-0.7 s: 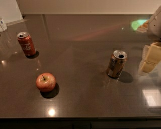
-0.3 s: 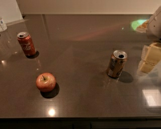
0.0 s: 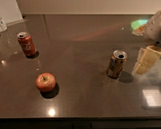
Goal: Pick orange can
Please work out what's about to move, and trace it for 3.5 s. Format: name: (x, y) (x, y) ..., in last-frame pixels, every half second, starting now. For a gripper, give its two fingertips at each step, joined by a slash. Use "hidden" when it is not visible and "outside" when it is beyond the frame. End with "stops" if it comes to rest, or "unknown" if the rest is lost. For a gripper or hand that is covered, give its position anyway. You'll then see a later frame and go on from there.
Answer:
orange can: (117, 64) (117, 64) (117, 64) (117, 64) (117, 64) (116, 61) (115, 53) (115, 44)
robot gripper: (135, 75)/(133, 33) (126, 76)/(126, 37) (120, 74)/(121, 42) (117, 70)/(118, 46) (113, 66)/(114, 51) (113, 62)/(114, 47) (112, 54)/(113, 40) (112, 44)/(113, 30)

